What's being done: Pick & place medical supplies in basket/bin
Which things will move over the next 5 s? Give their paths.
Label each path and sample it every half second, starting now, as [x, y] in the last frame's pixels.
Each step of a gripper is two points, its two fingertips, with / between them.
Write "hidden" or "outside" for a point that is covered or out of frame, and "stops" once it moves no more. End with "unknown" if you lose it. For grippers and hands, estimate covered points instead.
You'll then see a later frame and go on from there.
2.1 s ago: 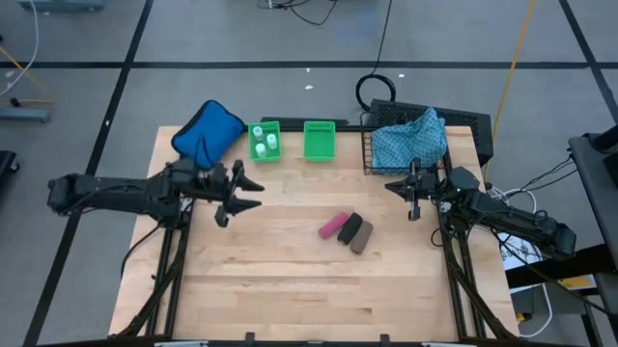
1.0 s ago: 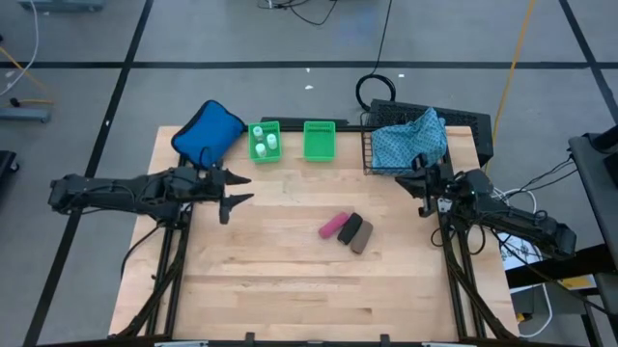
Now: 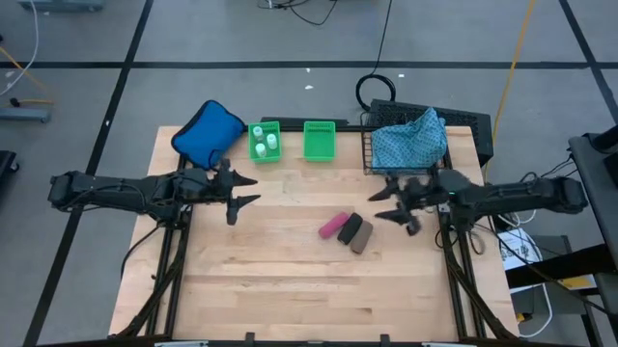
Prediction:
brown bandage roll: [361, 237] [361, 237] [361, 238] [361, 239] [360, 241] [355, 229] [344, 206] [336, 197] [331, 194] stops
robot's left gripper: [259, 183]/[262, 196] [259, 183]/[262, 196] [258, 179]/[261, 192] [258, 179]/[261, 192] [258, 180]/[261, 192] [260, 175]/[263, 187] [276, 167]/[281, 181] [319, 178]/[323, 198] [333, 187]/[334, 207] [326, 184]/[329, 203] [327, 191]/[327, 197]
robot's right gripper: [378, 211]/[372, 197] [360, 229]/[356, 214] [367, 241]/[362, 226] [370, 242]/[365, 229] [365, 239]/[363, 232] [362, 230]/[360, 222] [347, 203]/[348, 196] [338, 203]/[339, 195] [330, 197]/[332, 190] stops

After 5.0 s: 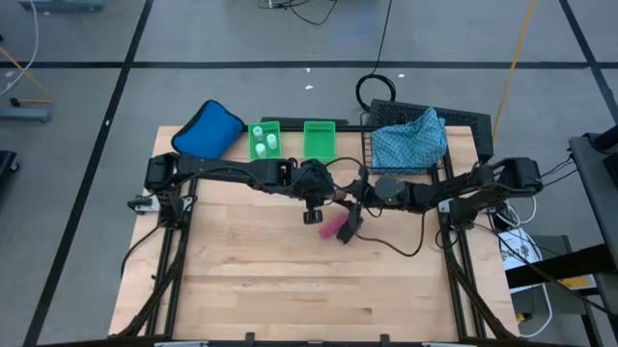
robot's left gripper: [327, 191]/[327, 197] [334, 188]/[334, 193] [331, 185]/[330, 189] [323, 186]/[323, 191] [322, 190]/[322, 194] [322, 189]/[322, 194] [322, 192]/[322, 197] [316, 192]/[317, 197] [305, 176]/[307, 194] [311, 179]/[312, 198] [320, 184]/[320, 199]
robot's right gripper: [331, 198]/[332, 190] [350, 198]/[353, 188] [359, 193]/[362, 183] [352, 185]/[356, 173] [336, 192]/[339, 173] [332, 196]/[333, 179] [331, 191]/[332, 182] [331, 188]/[331, 186] stops

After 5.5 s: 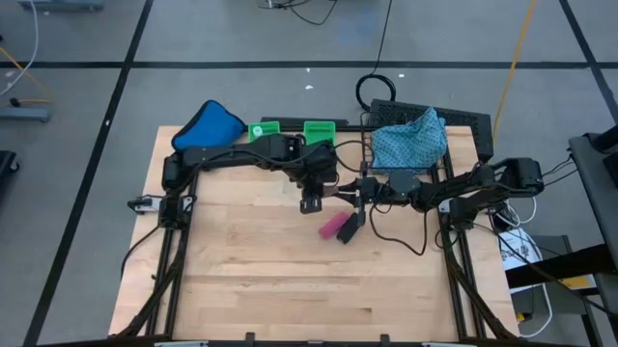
brown bandage roll: [321, 191] [330, 170] [334, 147] [323, 125] [323, 132] [323, 135] [324, 139] stops
robot's left gripper: [322, 186]/[323, 194] [327, 180]/[327, 181] [337, 140]/[337, 142] [319, 123]/[321, 124] [321, 129]/[323, 129] [322, 133]/[325, 133] [321, 132]/[326, 132] [326, 131]/[333, 133] [331, 141]/[334, 149] [328, 153]/[332, 164] [326, 156]/[330, 167]
robot's right gripper: [331, 190]/[331, 189] [333, 188]/[335, 181] [349, 186]/[351, 176] [350, 187]/[352, 177] [350, 185]/[352, 176] [349, 186]/[351, 177] [349, 186]/[351, 177] [349, 186]/[351, 178] [350, 188]/[352, 180] [353, 216]/[352, 206] [350, 227]/[349, 212]

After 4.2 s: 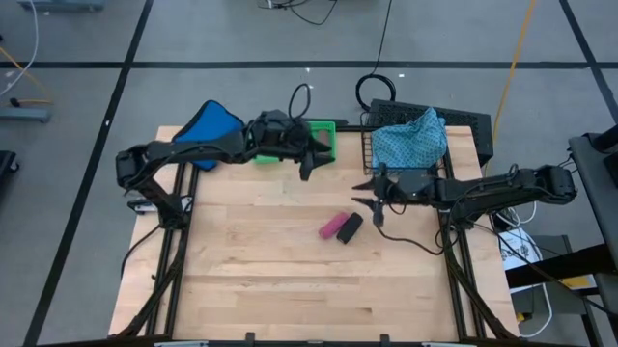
black bandage roll: [350, 228] [351, 234] [352, 239] [353, 243] [356, 244] [360, 245] [357, 225] [343, 191] [335, 189] stops
robot's left gripper: [332, 149]/[335, 159] [327, 154]/[331, 165] [326, 156]/[330, 167] [326, 156]/[330, 167] [323, 157]/[328, 168] [324, 156]/[328, 167] [324, 156]/[329, 167] [329, 158]/[333, 170] [332, 177]/[335, 189] stops
robot's right gripper: [351, 194]/[352, 186] [352, 222]/[352, 209] [351, 231]/[349, 217] [358, 241]/[355, 230] [367, 240]/[365, 228] [369, 241]/[367, 236] [362, 223]/[362, 220] [352, 185]/[353, 183] [341, 185]/[341, 182] stops

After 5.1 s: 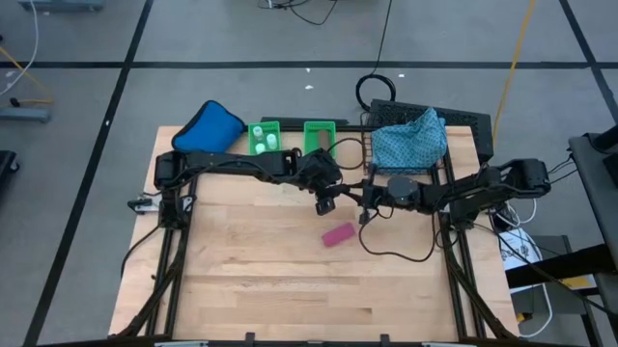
black bandage roll: [332, 191] [335, 187] [327, 153] [321, 132] [313, 134] [313, 138] stops
robot's left gripper: [336, 181]/[339, 193] [335, 184]/[336, 186] [330, 151]/[332, 153] [318, 127]/[320, 128] [311, 127]/[317, 127] [310, 127]/[319, 127] [317, 124]/[327, 129] [295, 117]/[304, 126] [296, 124]/[306, 132] [296, 125]/[306, 133] [298, 128]/[308, 137]
robot's right gripper: [339, 189]/[340, 187] [341, 187]/[342, 184] [358, 184]/[363, 172] [360, 184]/[364, 175] [360, 183]/[363, 173] [360, 183]/[363, 173] [360, 183]/[363, 173] [351, 197]/[352, 187] [343, 231]/[340, 216] [346, 237]/[343, 223] [343, 231]/[342, 228]

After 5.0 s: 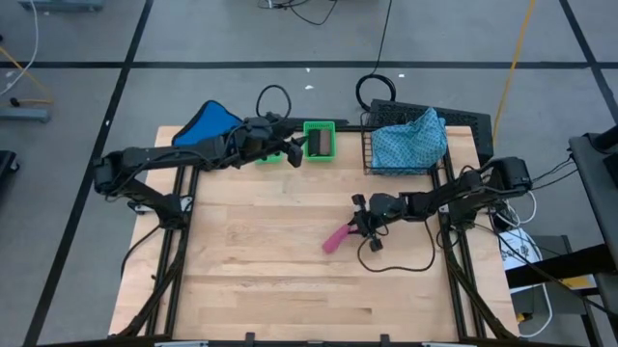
pink bandage roll: [337, 238] [335, 218] [333, 204] [332, 196] [331, 182] [325, 131] stops
robot's left gripper: [298, 128]/[308, 137] [308, 159]/[315, 169] [333, 193]/[336, 207] [332, 188]/[336, 201] [332, 182]/[334, 186] [330, 136]/[333, 138] [321, 131]/[325, 131] [319, 129]/[326, 129] [321, 129]/[331, 129] [323, 125]/[332, 127] [311, 96]/[324, 98]
robot's right gripper: [343, 231]/[342, 228] [340, 206]/[340, 204] [341, 199]/[341, 197] [341, 195]/[341, 192] [340, 194]/[341, 187] [354, 194]/[356, 182] stops

